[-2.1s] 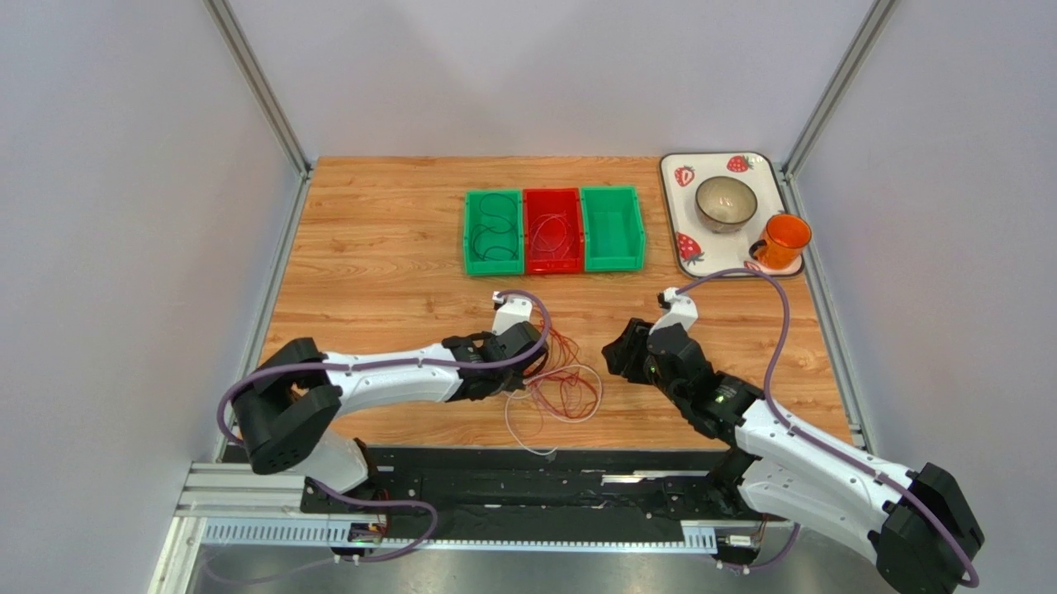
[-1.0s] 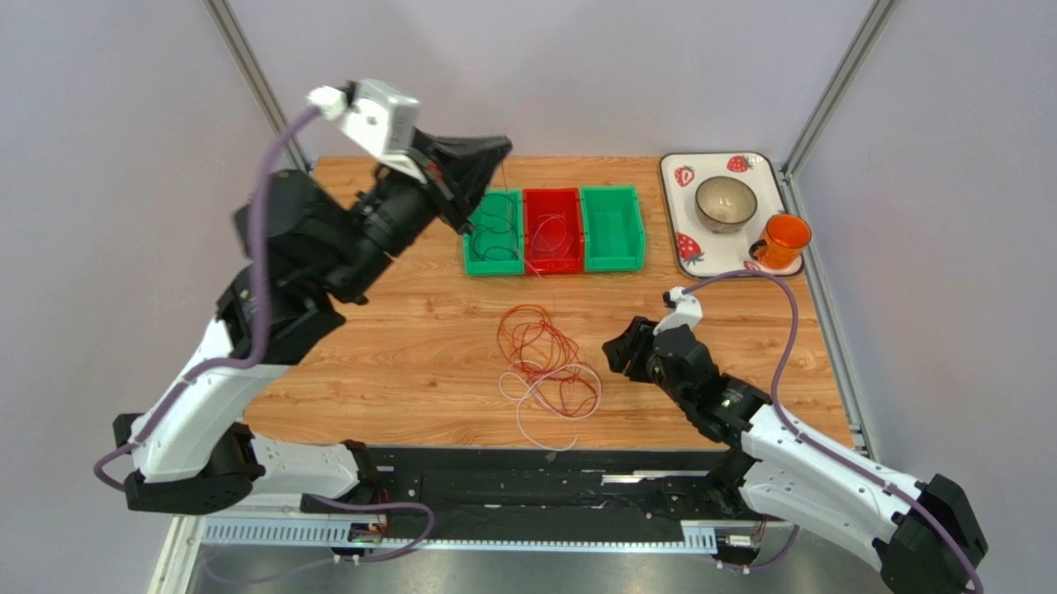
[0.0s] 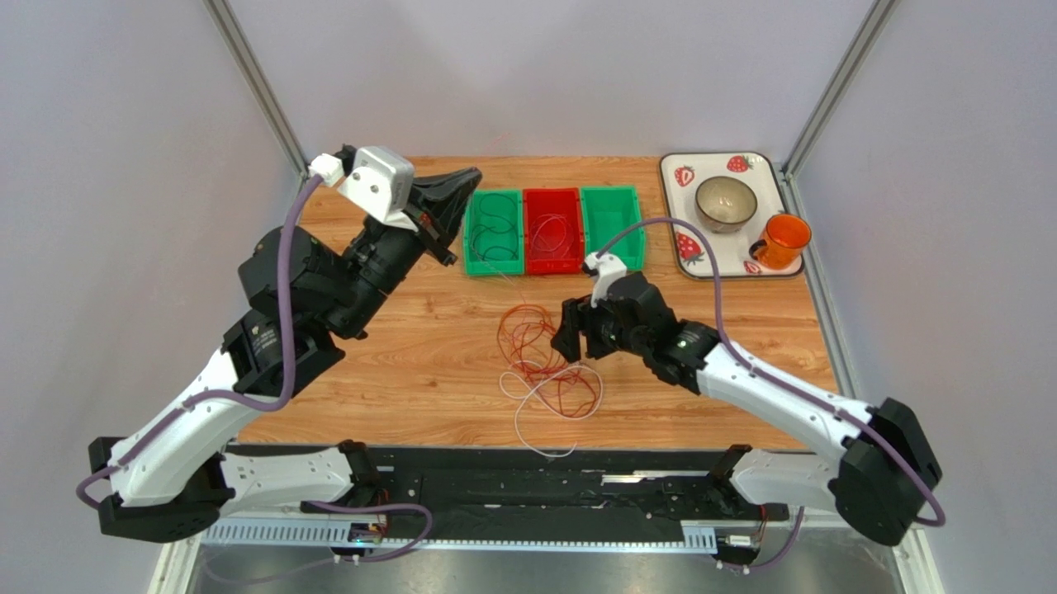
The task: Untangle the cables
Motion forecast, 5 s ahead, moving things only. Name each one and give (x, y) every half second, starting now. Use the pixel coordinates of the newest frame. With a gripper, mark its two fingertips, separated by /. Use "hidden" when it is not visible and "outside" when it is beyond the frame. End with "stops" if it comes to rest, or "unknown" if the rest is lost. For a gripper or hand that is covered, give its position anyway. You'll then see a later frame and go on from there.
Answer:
thin pink cable: (502, 248) (489, 226) (487, 217) (484, 216) (477, 232) (571, 248) (604, 203) (568, 190) (556, 173) (574, 146) (566, 149)
robot's left gripper: (478, 171)/(478, 171) (451, 134)/(451, 134) (455, 126)/(455, 126) (449, 121)/(449, 121) (407, 170)/(407, 170) (424, 282)/(472, 294) (416, 322)/(461, 335) (397, 341)/(442, 354) stops
robot's right gripper: (552, 344)/(581, 333) (542, 345)/(570, 333) (544, 336)/(564, 328) (554, 332)/(555, 332) (556, 311)/(556, 311) (589, 155)/(589, 155) (630, 92)/(630, 92) (582, 98)/(583, 98) (557, 84)/(557, 84) (595, 41)/(595, 41) (566, 68)/(566, 67)

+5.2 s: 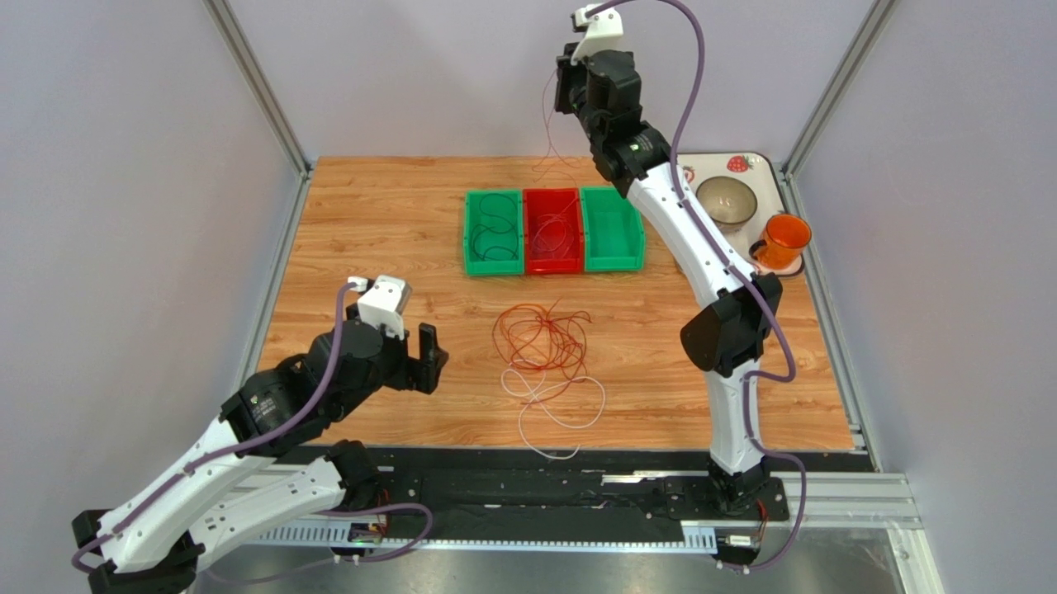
thin pink cable: (557, 157) (549, 186) (550, 203) (554, 218) (555, 226) (554, 232) stops
robot's right gripper: (562, 71)/(563, 71) (556, 117)/(556, 117) (550, 141)/(550, 141) (560, 165)/(560, 165) (584, 173)/(584, 173) (571, 193)/(571, 193) (554, 200)/(563, 201) (547, 205)/(570, 204) (559, 189)/(567, 189) (531, 195)/(531, 195) (546, 213)/(547, 213)

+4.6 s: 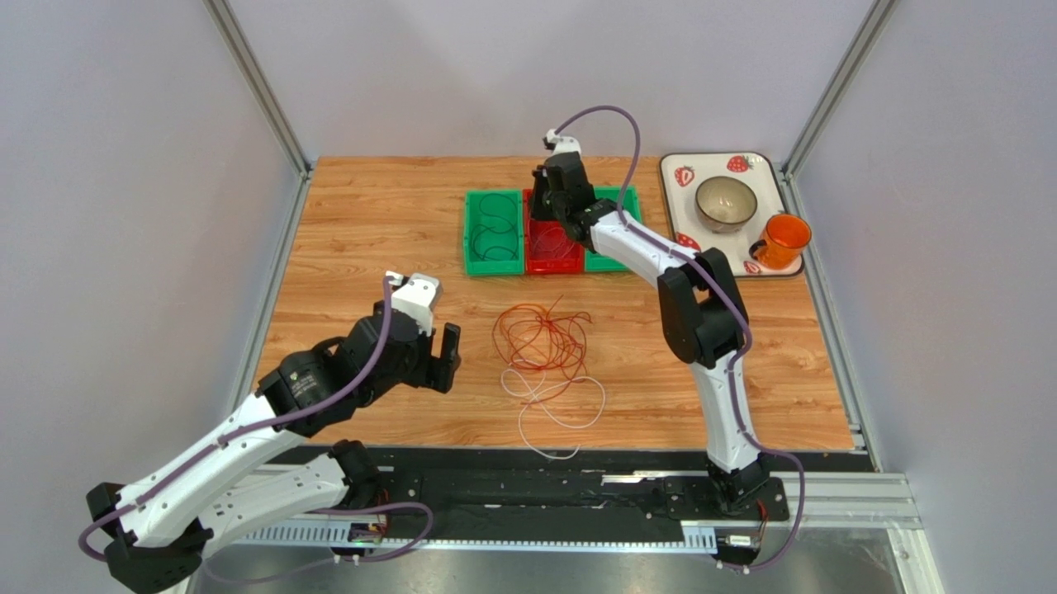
white cable: (553, 409) (553, 409) (553, 409) (553, 409) (553, 409) (553, 409) (553, 409) (553, 409) (555, 411) (542, 401) (516, 391)
robot's left gripper: (415, 345)/(458, 360) (413, 344)/(456, 359) (413, 344)/(455, 358) (425, 347)/(469, 365) (482, 336)/(523, 354) (494, 355)/(531, 369) (489, 389)/(525, 398) (495, 385)/(521, 389) (507, 386)/(507, 386) (497, 344)/(497, 344) (454, 229)/(454, 229)
robot's right gripper: (534, 202)/(534, 202) (548, 218)/(548, 218) (530, 205)/(548, 205) (560, 217)/(581, 217) (602, 313)/(628, 317) (614, 334)/(639, 339) (608, 334)/(632, 338) stops

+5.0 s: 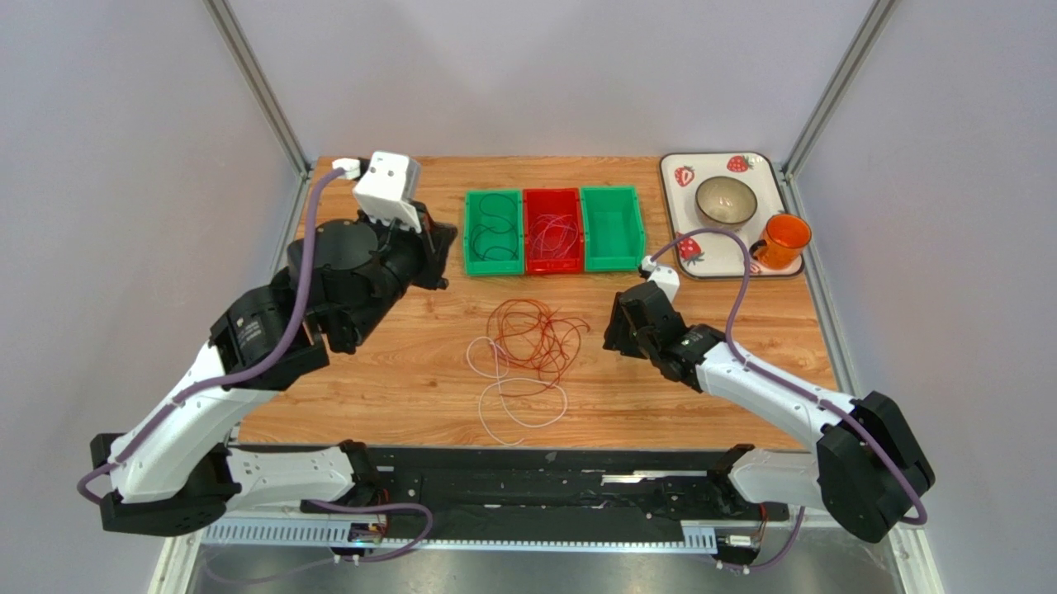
white cable: (515, 391) (515, 391) (515, 391) (515, 391) (515, 391) (481, 331) (424, 271) (435, 255) (451, 148) (500, 158) (506, 157)
robot's left gripper: (454, 229)/(454, 229) (430, 318)/(465, 323) (444, 342)/(473, 343) (448, 339)/(476, 339) (461, 353)/(474, 353) (456, 298)/(456, 298) (382, 203)/(382, 203) (393, 186)/(393, 186) (414, 76)/(414, 76) (463, 39)/(463, 39) (447, 36)/(447, 36)

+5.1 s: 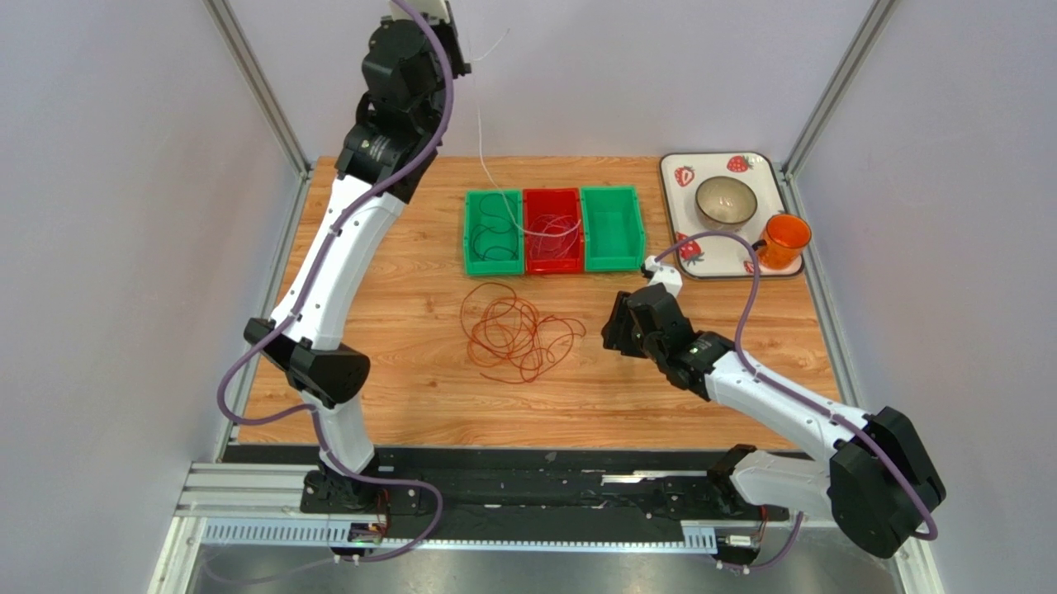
white cable: (504, 153) (479, 158) (480, 210) (476, 226) (441, 231) (410, 208) (461, 151) (475, 134) (477, 176) (488, 182) (482, 225)
robot's left gripper: (439, 19)/(439, 19) (416, 32)/(416, 32) (454, 171)/(454, 171) (388, 158)/(388, 158) (403, 160)/(403, 160) (368, 122)/(368, 122) (437, 30)/(437, 30) (421, 5)/(421, 5) (455, 78)/(455, 78) (462, 67)/(462, 67) (450, 120)/(450, 120)

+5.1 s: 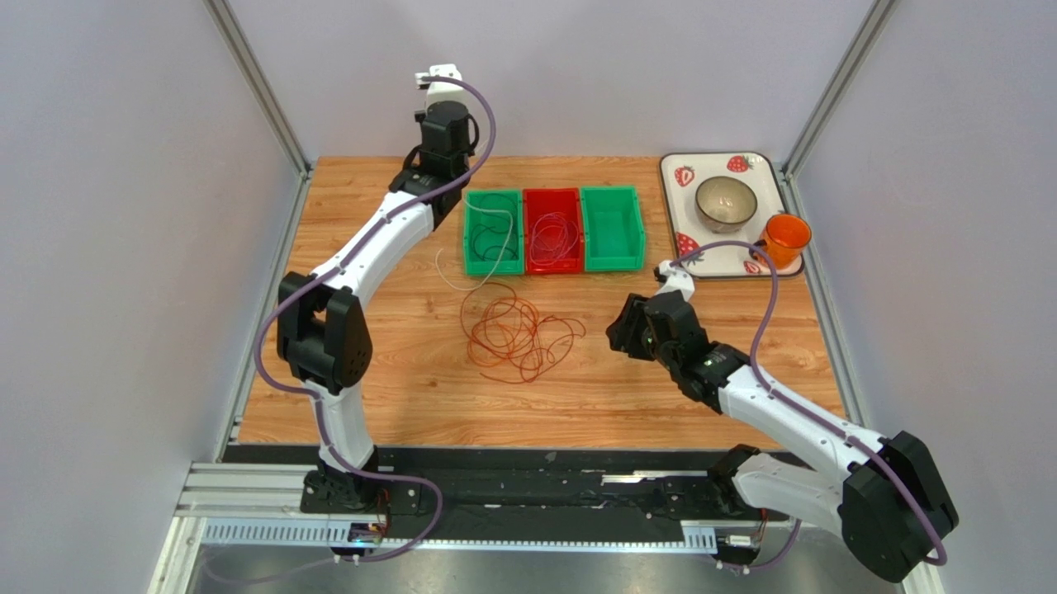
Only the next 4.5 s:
white cable: (479, 238) (481, 243) (486, 250) (486, 257) (486, 257) (486, 257) (488, 257) (490, 249) (490, 232) (490, 212)
robot's left gripper: (443, 127)/(443, 127) (452, 145)/(452, 145) (471, 184)/(471, 184) (491, 207)/(491, 207) (464, 217)/(499, 213) (458, 192)/(496, 200) (471, 227)/(503, 239) (493, 224)/(493, 224) (484, 174)/(484, 174) (465, 156)/(465, 156)

